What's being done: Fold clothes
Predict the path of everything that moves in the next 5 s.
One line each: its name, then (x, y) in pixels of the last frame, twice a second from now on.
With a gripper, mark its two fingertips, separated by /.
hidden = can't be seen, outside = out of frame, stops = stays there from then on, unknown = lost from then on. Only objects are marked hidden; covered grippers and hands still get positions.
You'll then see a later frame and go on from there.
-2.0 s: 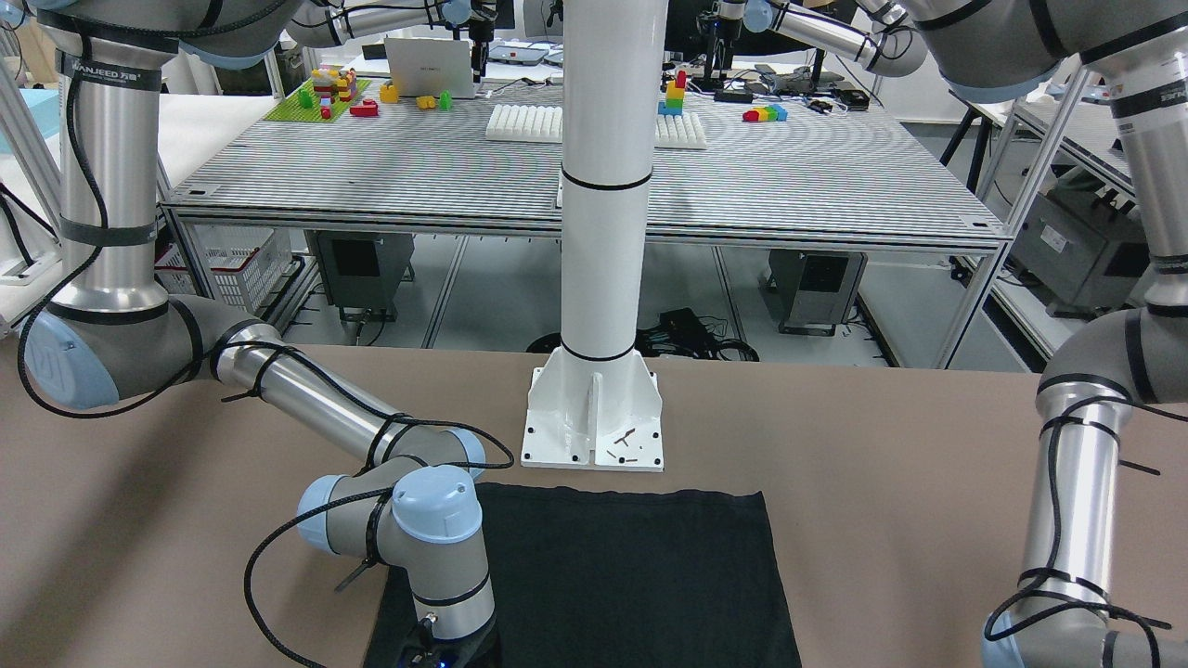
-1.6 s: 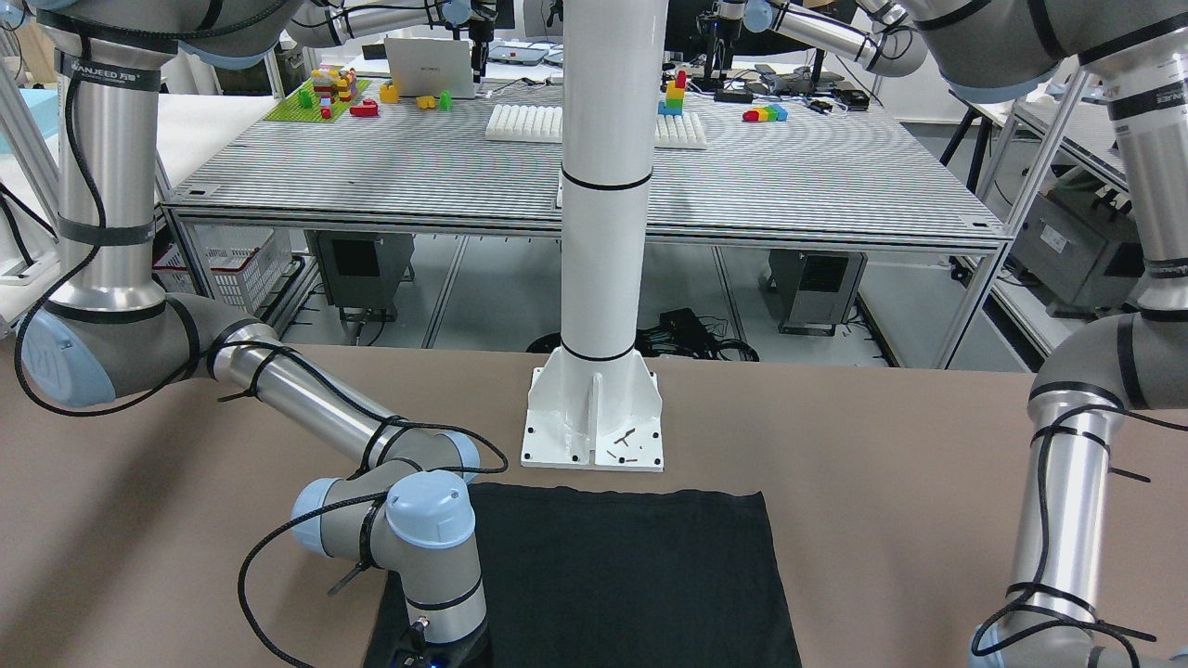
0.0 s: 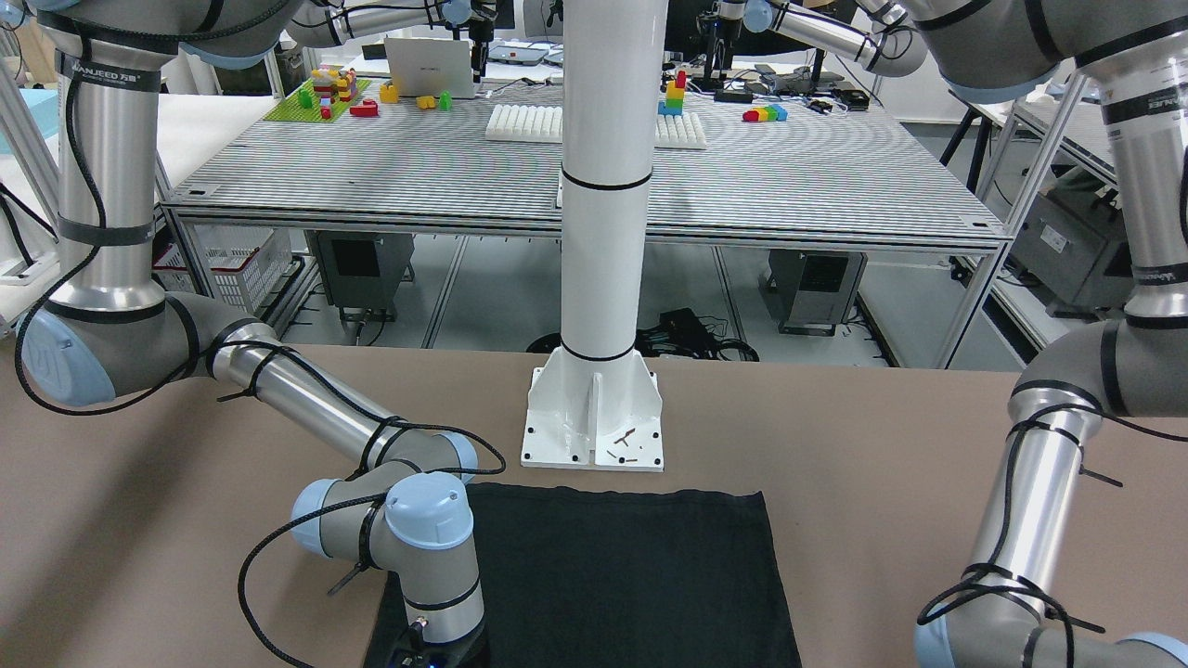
left gripper: outside outside outside outside outside outside (410, 534)/(465, 549) (419, 489)/(467, 504) (405, 487)/(446, 496) (391, 484)/(425, 489) (398, 484)/(423, 487)

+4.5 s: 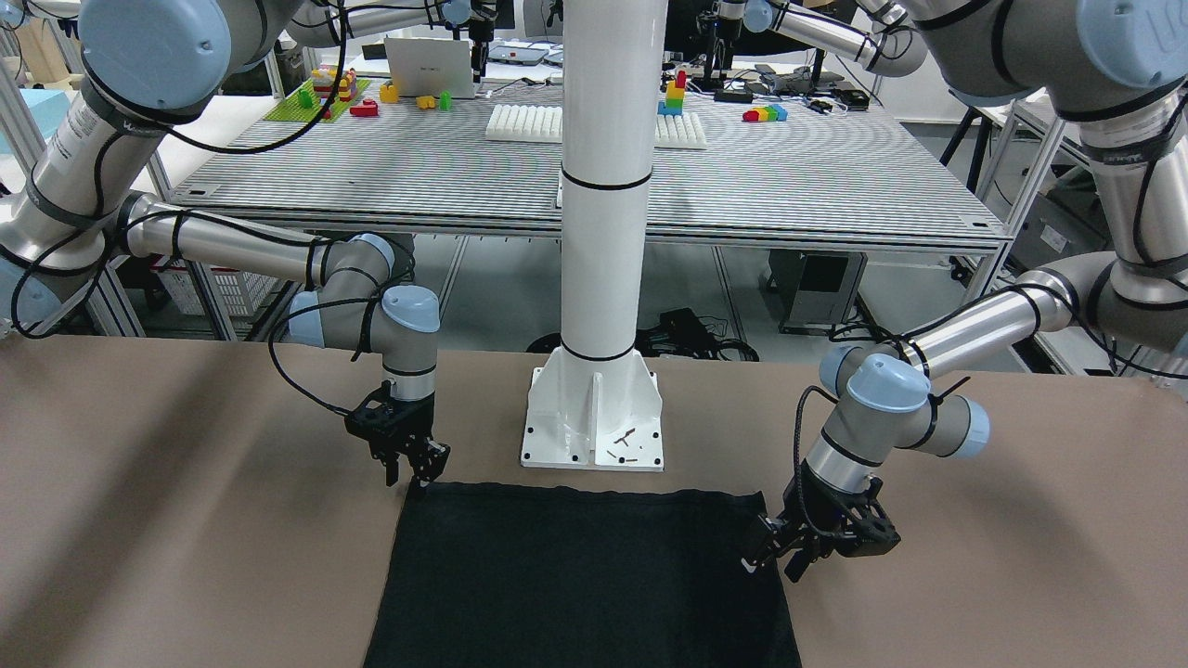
black cloth: (583, 583) (583, 583) (583, 583) (583, 583) (583, 583) (583, 583) (583, 583) (584, 583) (586, 585) (588, 586) (584, 608)
left gripper: (390, 484)/(423, 488) (399, 484)/(422, 486) (409, 483)/(422, 485) (413, 482)/(421, 484) (414, 481)/(421, 482) (414, 481)/(421, 482) (414, 481)/(421, 482) (413, 485)/(421, 487) (412, 499)/(420, 500) (411, 513)/(418, 514) (367, 565)/(376, 565)
right gripper: (748, 570)/(793, 579) (747, 566)/(790, 575) (746, 562)/(788, 571) (748, 537)/(783, 545) (752, 498)/(776, 505) (753, 496)/(771, 502) (754, 497)/(765, 500) (758, 502)/(764, 504) (767, 518)/(772, 520) (775, 533)/(781, 535) (800, 576)/(807, 577)

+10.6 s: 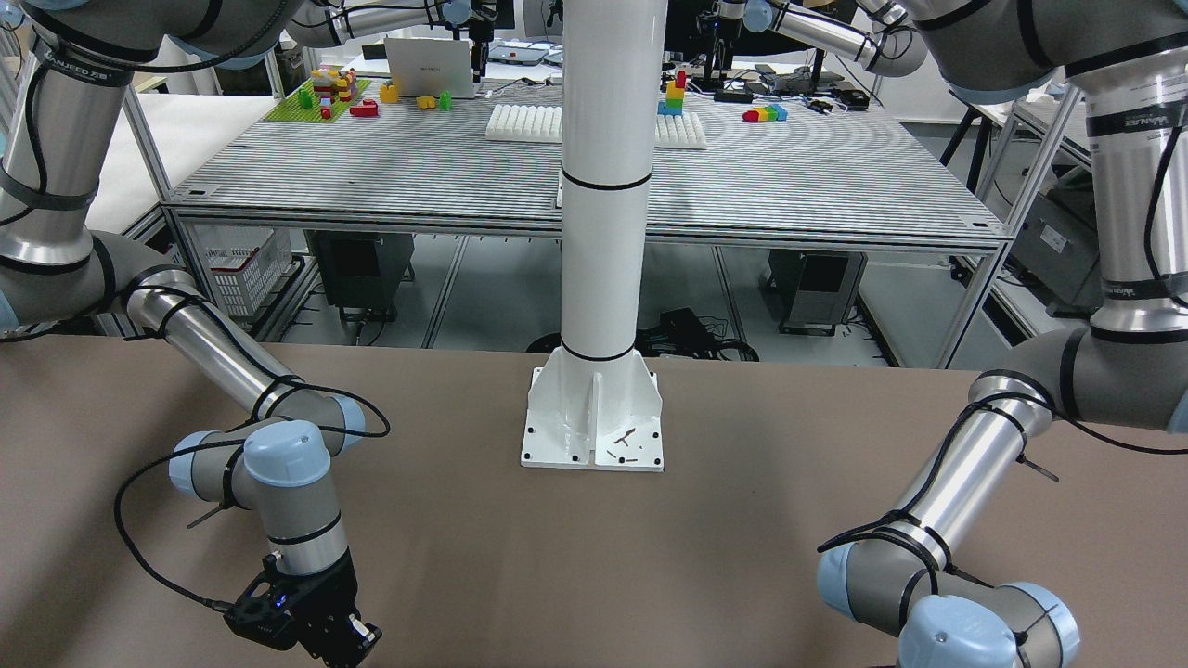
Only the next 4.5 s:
left gripper: outside outside outside (453, 406)/(482, 410) (455, 417)/(494, 421) (456, 426)/(502, 431) (453, 430)/(500, 436) stops

